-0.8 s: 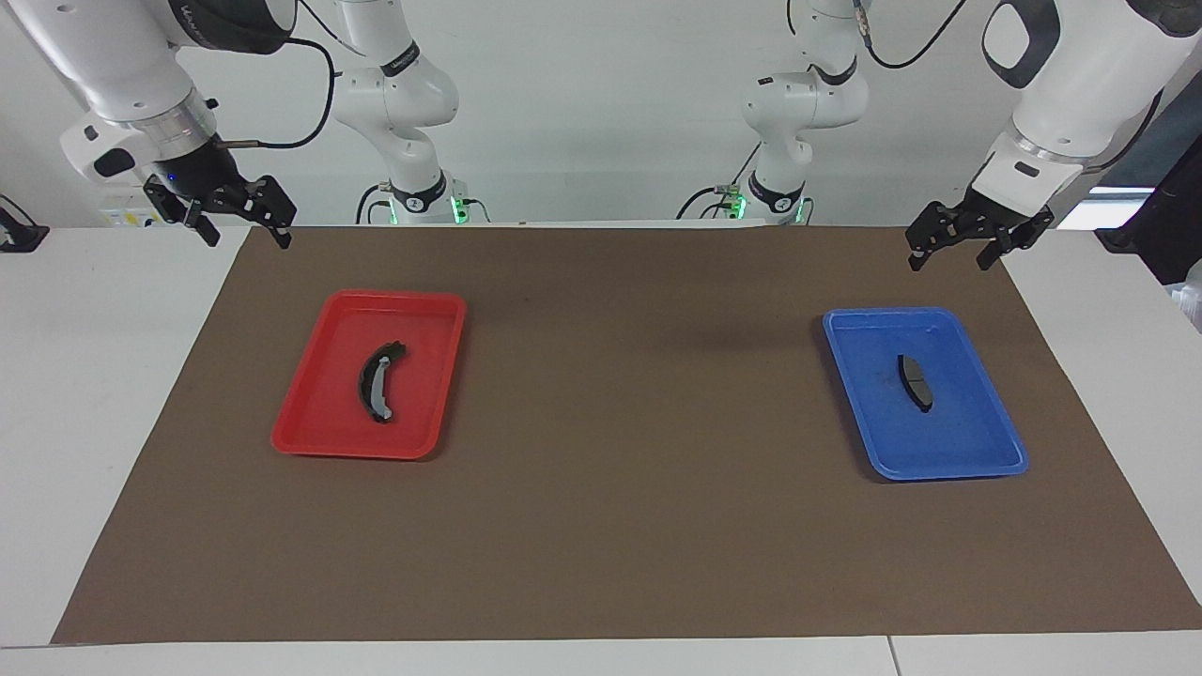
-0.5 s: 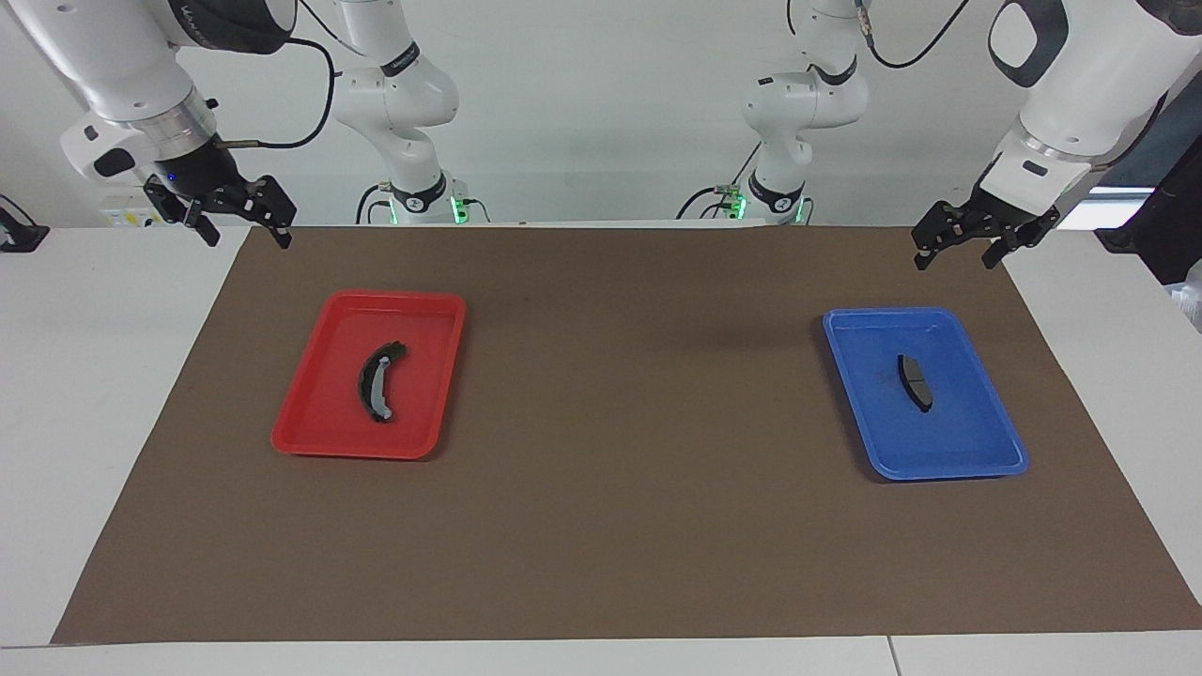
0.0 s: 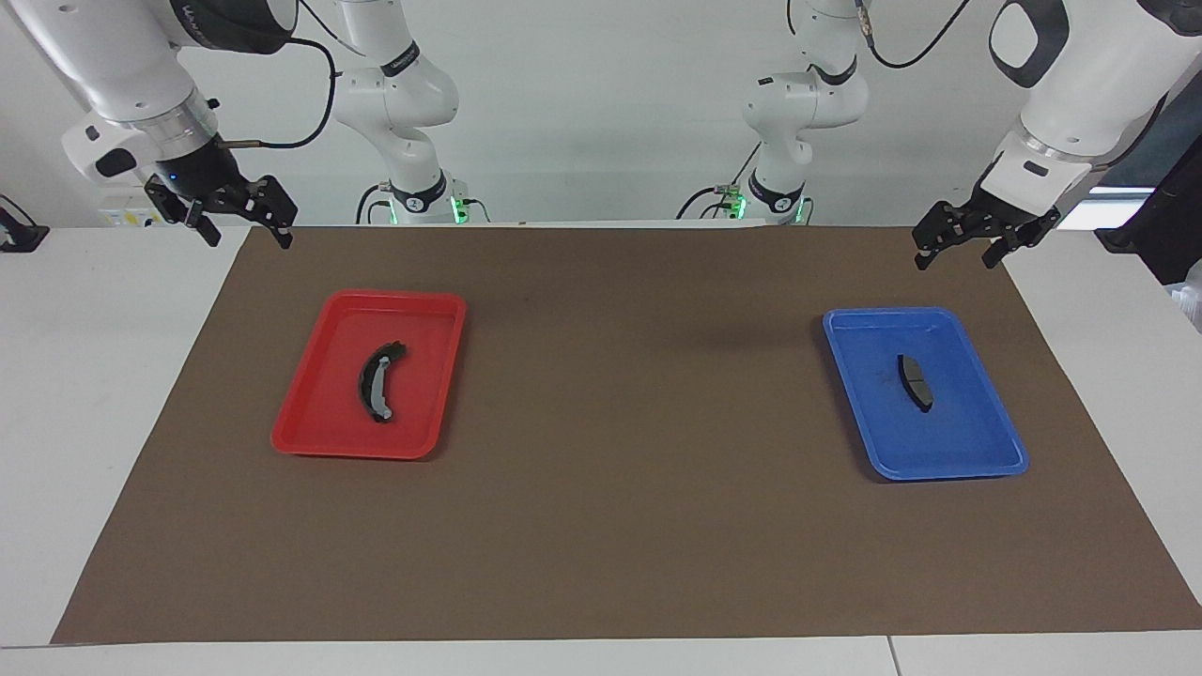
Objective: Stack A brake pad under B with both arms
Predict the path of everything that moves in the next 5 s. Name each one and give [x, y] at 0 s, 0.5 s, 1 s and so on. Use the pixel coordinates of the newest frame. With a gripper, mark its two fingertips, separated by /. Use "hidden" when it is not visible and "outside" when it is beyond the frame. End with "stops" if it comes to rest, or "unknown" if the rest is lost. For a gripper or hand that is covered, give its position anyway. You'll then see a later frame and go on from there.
small dark brake pad: [915, 381] [915, 381] [915, 381] [915, 381] [915, 381] [915, 381] [902, 379] [804, 372] [704, 368] [639, 368] [625, 374]
robot's left gripper: [928, 263]/[991, 260] [933, 273]/[995, 270] [939, 312]/[998, 310] [920, 365]/[972, 363] [907, 383]/[953, 379] [909, 382]/[928, 381] [903, 374]/[924, 374] [804, 373]/[826, 372] [671, 358]/[693, 358] [624, 370]/[645, 371] [614, 374]/[634, 374]
robot's right gripper: [216, 240]/[283, 243] [225, 242]/[292, 244] [259, 295]/[321, 295] [329, 365]/[384, 362] [338, 376]/[390, 373] [343, 380]/[392, 378] [349, 386]/[391, 384] [351, 386]/[389, 384] [351, 386]/[390, 384] [359, 388]/[384, 386] [350, 378]/[374, 377]

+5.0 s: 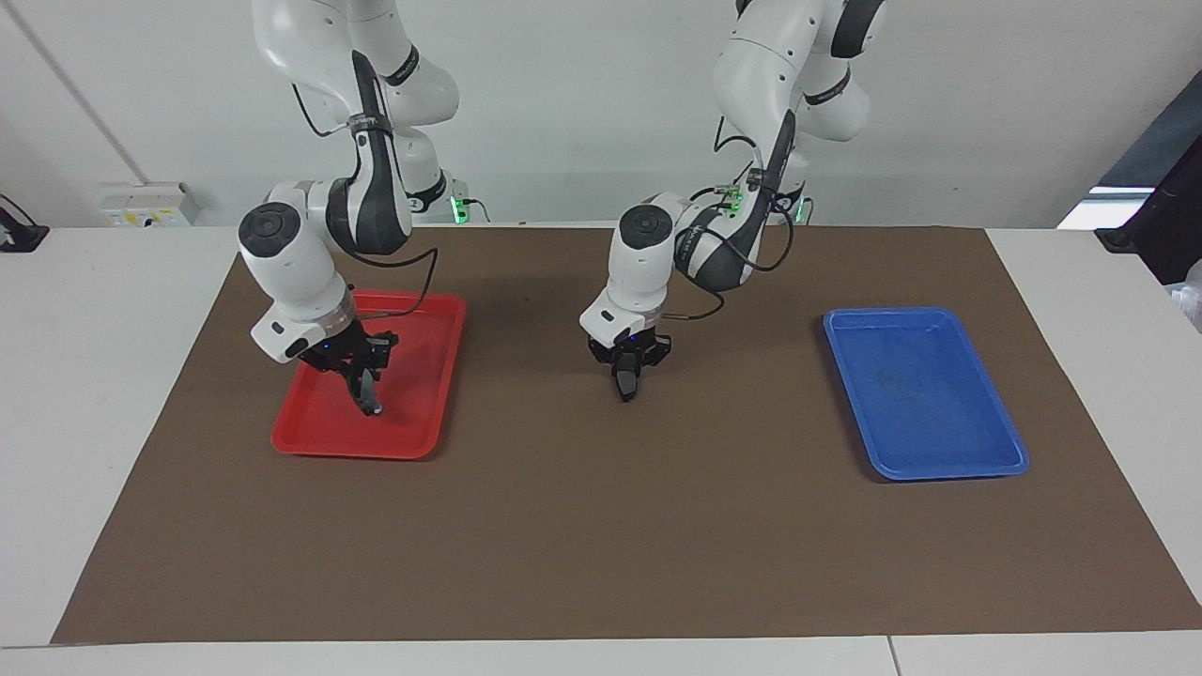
curved black and grey brake shoe: [364, 374] [404, 348] [453, 337] [549, 343] [612, 360] [624, 370] stops
robot's left gripper: [614, 374]/[634, 374] [610, 376]/[658, 377] [696, 371]/[748, 369] [826, 343]/[883, 341] [892, 288]/[952, 284] [933, 263]/[995, 259] stops
robot's right gripper: [350, 378]/[374, 377] [382, 344]/[408, 340] [413, 339]/[439, 336] [543, 342]/[569, 339] [600, 370]/[622, 366] [606, 377]/[628, 373] [605, 376]/[633, 371] [528, 359]/[585, 356] [301, 273]/[366, 275] [230, 236]/[293, 242] [201, 229]/[266, 231]

